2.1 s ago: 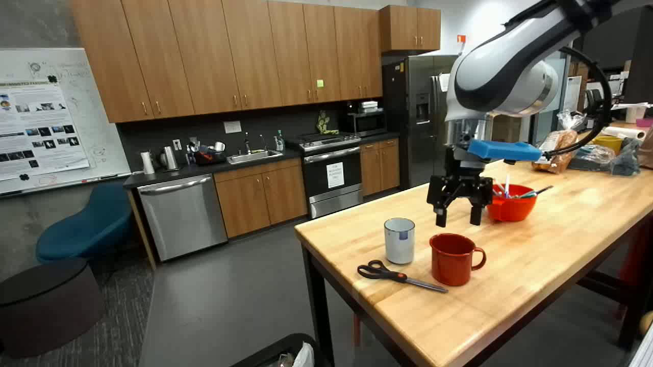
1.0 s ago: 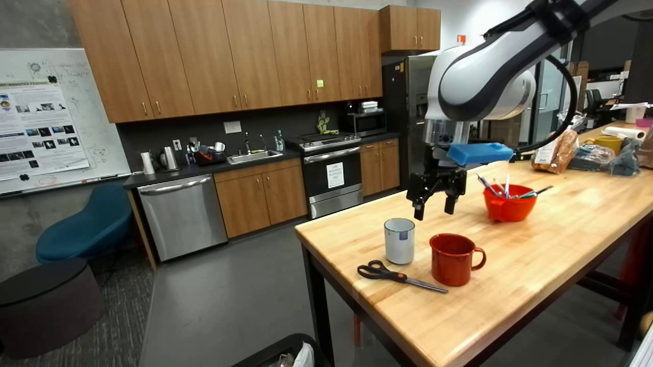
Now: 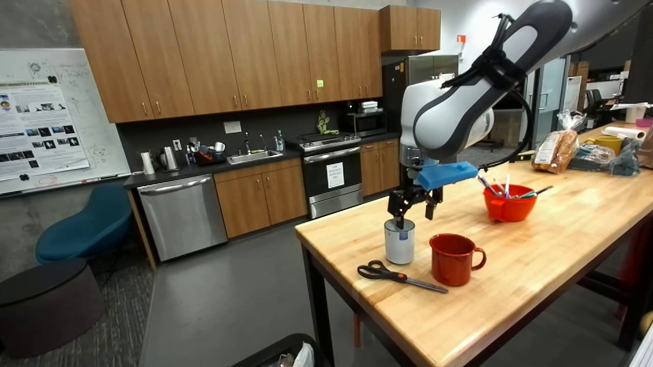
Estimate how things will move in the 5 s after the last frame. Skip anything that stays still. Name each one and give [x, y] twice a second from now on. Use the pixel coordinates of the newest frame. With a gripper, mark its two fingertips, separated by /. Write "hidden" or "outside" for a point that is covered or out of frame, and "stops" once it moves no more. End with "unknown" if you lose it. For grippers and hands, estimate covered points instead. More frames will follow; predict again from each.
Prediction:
white mug: [400, 241] [401, 240] [404, 231] [412, 221] [422, 214] stops
gripper: [427, 219]/[401, 228] [431, 230]/[405, 240] [435, 217]/[408, 227] [446, 208]/[419, 217] [460, 206]/[432, 213] [444, 203]/[416, 207] [455, 190]/[426, 193] [482, 183]/[451, 184] [491, 182]/[460, 181] [499, 187]/[468, 187] [497, 193]/[467, 193]

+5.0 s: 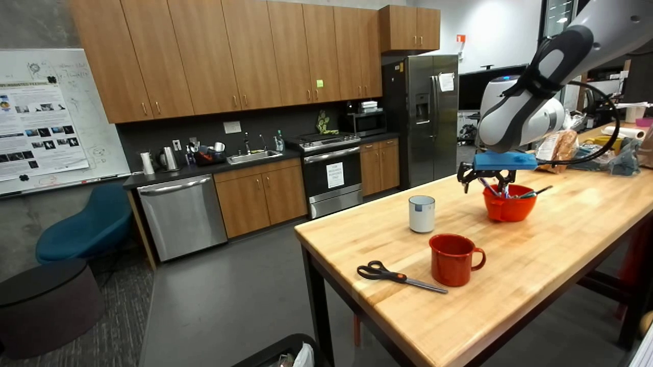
red bowl with handle: [509, 203] [504, 204] [486, 203] [477, 202] stops
purple pen: [491, 189] [486, 190] [472, 189] [466, 188] stops
white marker with red cap: [507, 193] [502, 195] [487, 195] [480, 194] stops
gripper: [497, 193]/[467, 193] [483, 203]/[453, 201] [463, 198]/[436, 193] [452, 185]/[426, 180] [463, 175]/[435, 170] [475, 162]/[446, 161] [472, 165]/[444, 166] [471, 165]/[444, 167] [468, 166]/[441, 169] [468, 166]/[442, 169] [474, 168]/[447, 171]

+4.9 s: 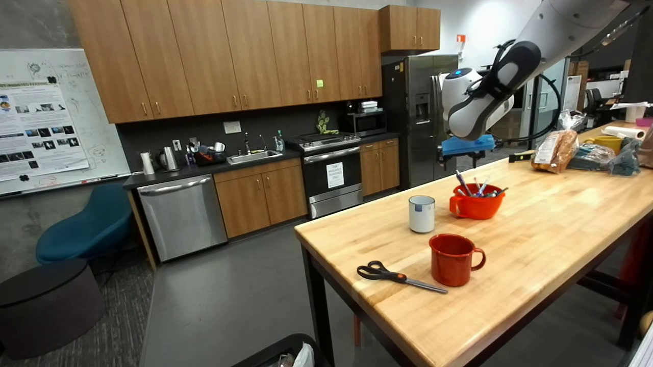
purple pen: [466, 188] [466, 188] [466, 188] [466, 188] [466, 188] [465, 186] [459, 179] [456, 161] [449, 150] [439, 155] [431, 166]
gripper: [473, 168]/[446, 170] [472, 170]/[446, 173] [470, 167]/[444, 170] [473, 171]/[447, 176] [471, 176]/[452, 180] [462, 180]/[458, 180] [459, 174]/[457, 174] [458, 154]/[455, 155] [447, 137]/[444, 137] [437, 144]/[435, 144] [425, 157]/[422, 157]

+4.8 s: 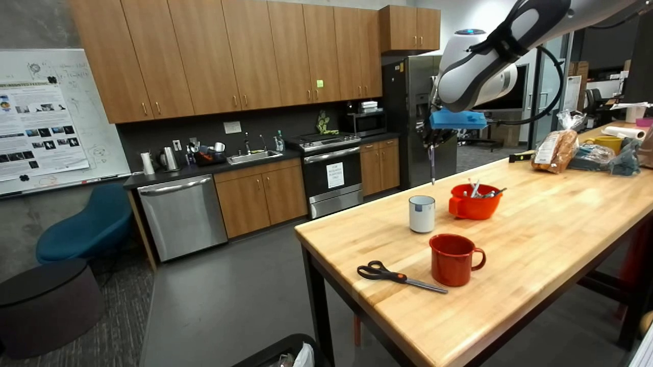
purple pen: [433, 164] [429, 170] [425, 175] [421, 181] [416, 185] [415, 193] [417, 202] stops
gripper: [429, 153]/[426, 153] [421, 158]/[419, 158] [420, 165]/[418, 165] [412, 167]/[410, 167] [405, 168]/[403, 168] [413, 174]/[409, 174] [428, 172]/[413, 173] [470, 157]/[446, 160] [486, 160]/[458, 164] [475, 158]/[446, 160] [486, 166]/[455, 167]

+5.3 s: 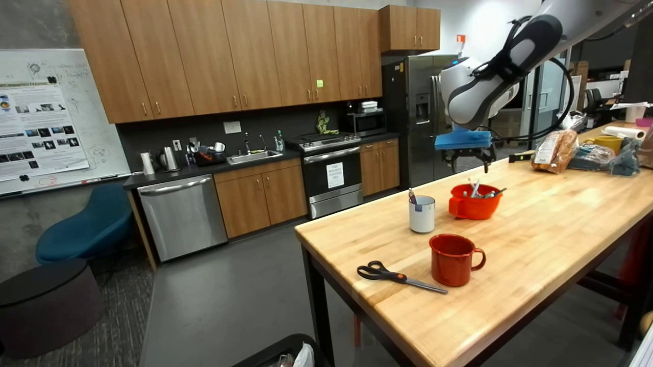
gripper: [485, 172]/[456, 172] [490, 175]/[462, 176] [490, 180]/[463, 181] [482, 182]/[468, 182] [474, 180]/[473, 180] [473, 177]/[460, 177] [474, 174]/[449, 175] [479, 178]/[452, 180] [472, 182]/[458, 183] [463, 178]/[463, 178] [469, 170]/[456, 170]

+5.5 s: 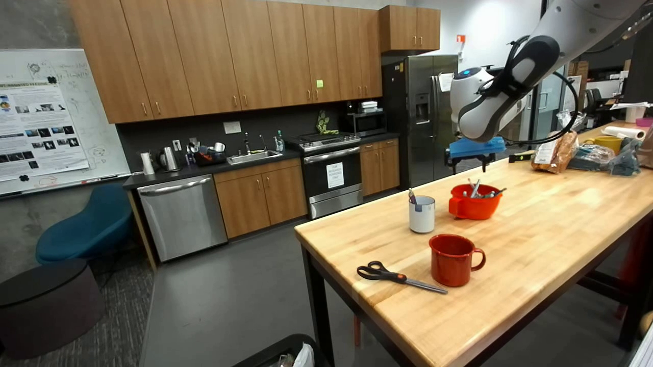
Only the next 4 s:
white marker with red cap: [473, 194] [473, 194] [473, 194] [470, 194] [469, 194] [465, 190] [462, 177] [458, 166] [440, 169]
gripper: [482, 171]/[456, 173] [484, 177]/[456, 180] [488, 181]/[460, 183] [490, 183]/[465, 183] [479, 184]/[471, 184] [471, 180]/[468, 180] [464, 160]/[461, 160] [463, 144]/[460, 144] [444, 151]/[441, 151]

